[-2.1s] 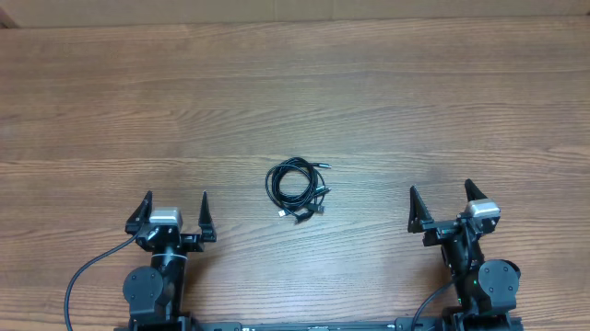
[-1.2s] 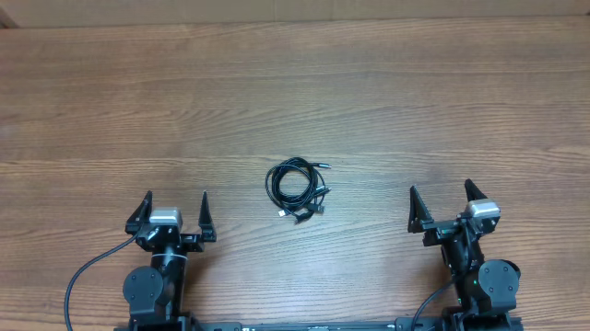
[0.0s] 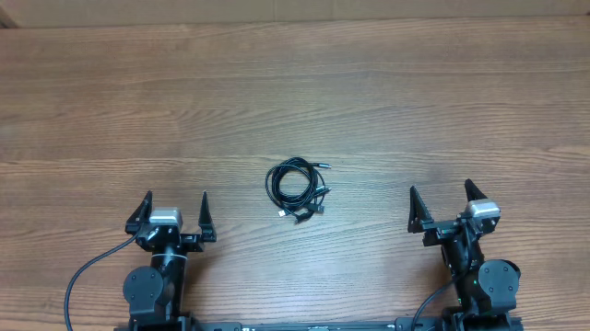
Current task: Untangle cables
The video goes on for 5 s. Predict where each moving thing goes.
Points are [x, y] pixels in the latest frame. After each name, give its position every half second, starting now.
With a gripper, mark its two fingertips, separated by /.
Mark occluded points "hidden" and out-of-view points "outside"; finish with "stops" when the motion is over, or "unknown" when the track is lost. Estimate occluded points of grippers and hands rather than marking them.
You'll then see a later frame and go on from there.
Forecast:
tangled black cable bundle: [297, 187] [297, 187] [297, 187] [297, 187] [297, 187] [297, 187] [297, 187] [298, 187] [302, 181] [308, 171] [314, 165]
robot's left gripper: [154, 194]/[204, 194] [154, 194]/[204, 194] [154, 194]/[204, 194] [155, 197]/[204, 196] [154, 201]/[203, 196] [161, 179]/[207, 170] [226, 158]/[266, 159] [249, 177]/[280, 180] [273, 184]/[273, 184] [288, 145]/[288, 145] [296, 154]/[296, 154]
robot's right gripper: [417, 188]/[466, 182] [417, 188]/[466, 182] [417, 188]/[464, 182] [422, 192]/[470, 190] [418, 183]/[465, 187] [403, 163]/[448, 165] [401, 162]/[446, 165] [401, 162]/[445, 164] [400, 160]/[437, 161] [343, 167]/[374, 163] [335, 161]/[347, 163]

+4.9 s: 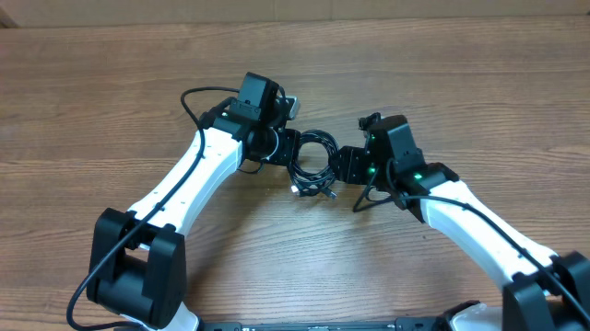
tangled black cable bundle: [313, 163] [312, 171] [280, 167] [279, 167] [279, 168] [271, 168] [263, 165] [261, 165] [254, 163] [234, 164] [223, 165]
robot's left gripper: [295, 153]/[295, 153] [280, 163]/[280, 163] [266, 161]/[277, 161] [239, 124]/[270, 125] [252, 151]/[270, 155] [238, 166]/[239, 166] [212, 156]/[246, 149] [224, 144]/[255, 142] [237, 151]/[237, 151] [202, 134]/[202, 134] [182, 150]/[212, 143]
robot's right gripper: [334, 160]/[352, 163] [357, 175]/[357, 175] [332, 174]/[354, 178] [332, 177]/[356, 180] [333, 177]/[358, 181] stops

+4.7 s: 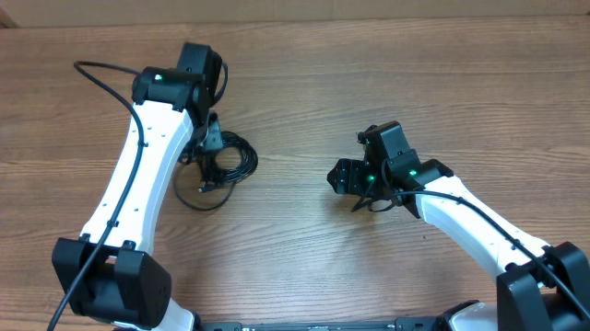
tangled black cable bundle: [223, 165] [223, 165] [223, 165] [225, 165] [249, 151] [273, 137] [289, 129] [295, 115] [315, 121] [319, 126] [313, 128]
robot's left gripper: [182, 155]/[198, 153] [201, 130]/[232, 121] [231, 160]/[253, 153] [243, 152]/[252, 149] [256, 152]/[256, 152] [290, 110]/[290, 110] [303, 100]/[303, 100] [310, 85]/[310, 85] [325, 81]/[325, 81] [265, 98]/[265, 97] [188, 115]/[189, 115]
robot's right gripper: [334, 178]/[361, 182] [334, 179]/[362, 183] [336, 180]/[365, 184] [336, 181]/[365, 186] [336, 181]/[366, 186] [308, 168]/[337, 169] [307, 148]/[335, 151] [312, 138]/[339, 149] [329, 149]/[332, 151] [397, 162]/[397, 162] [431, 129]/[431, 129]

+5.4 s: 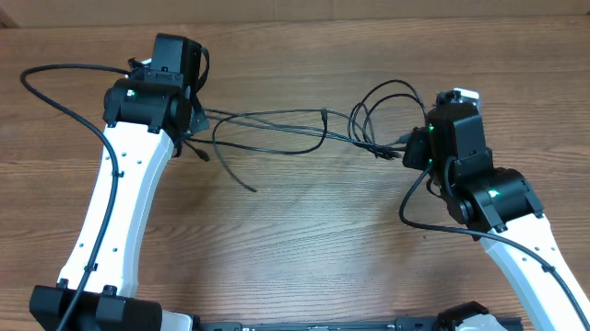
tangled black cable bundle: [309, 130] [274, 139] [249, 149] [252, 157] [256, 164] [260, 170] [268, 154] [287, 162] [289, 160] [289, 158] [295, 166]
robot's left gripper: [169, 126]/[169, 126] [145, 128]/[145, 128] [156, 120]/[187, 105] [210, 110]/[243, 105] [264, 138]/[289, 136] [298, 132]/[298, 132] [326, 34]/[326, 34] [326, 37]/[326, 37] [350, 27]/[350, 28] [353, 31]/[354, 31] [314, 48]/[332, 54]
robot's right gripper: [429, 135]/[429, 135] [469, 129]/[473, 131] [418, 123]/[455, 132] [402, 125]/[446, 135] [401, 126]/[447, 136] [400, 128]/[447, 138] [383, 124]/[430, 133] [342, 139]/[381, 136] [332, 127]/[369, 122] [328, 91]/[351, 84] [322, 83]/[345, 78]

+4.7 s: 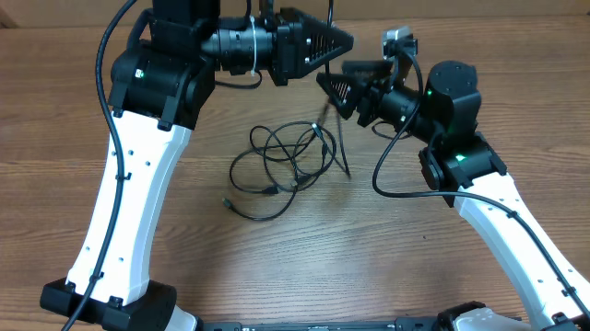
tangled black cable bundle: [290, 158] [299, 171] [306, 181] [309, 185] [309, 185] [309, 185] [309, 185] [312, 173] [307, 145] [290, 131] [281, 159]
robot's left gripper: [348, 41]/[349, 42] [281, 56]/[311, 61] [252, 103]/[283, 104] [273, 141]/[296, 134] [291, 126]/[293, 126] [285, 126]/[293, 124] [273, 145]/[297, 137] [283, 138]/[283, 138] [307, 37]/[307, 37] [305, 20]/[305, 20] [304, 15]/[304, 15]
robot's right gripper: [323, 75]/[344, 65] [348, 103]/[376, 108] [377, 117]/[417, 123] [377, 117]/[418, 122] [377, 117]/[418, 122] [377, 117]/[418, 122] [377, 117]/[419, 122] [377, 118]/[419, 123] [376, 118]/[419, 123] [349, 110]/[385, 106] [326, 160]/[358, 154]

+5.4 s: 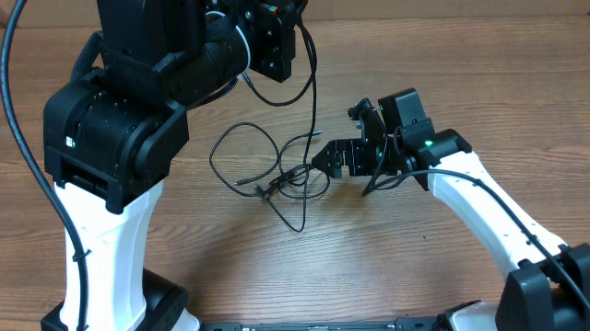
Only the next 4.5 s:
tangled black cable bundle: [281, 164] [281, 165] [281, 165] [286, 164] [345, 131] [392, 99] [406, 83] [323, 136] [313, 139] [309, 140]
robot's left gripper: outside [300, 8]/[301, 8] [300, 8]/[300, 8] [283, 29]/[283, 29] [236, 66]/[237, 66] [168, 56]/[168, 56] [109, 58]/[109, 58] [71, 66]/[71, 66] [117, 68]/[140, 51] [216, 59]/[248, 56]
robot's right gripper: [318, 161]/[352, 161] [319, 143]/[347, 174] [315, 147]/[332, 172] [335, 152]/[335, 152] [441, 87]/[441, 87] [544, 8]/[544, 8] outside outside [435, 53]/[488, 53] [401, 75]/[451, 79]

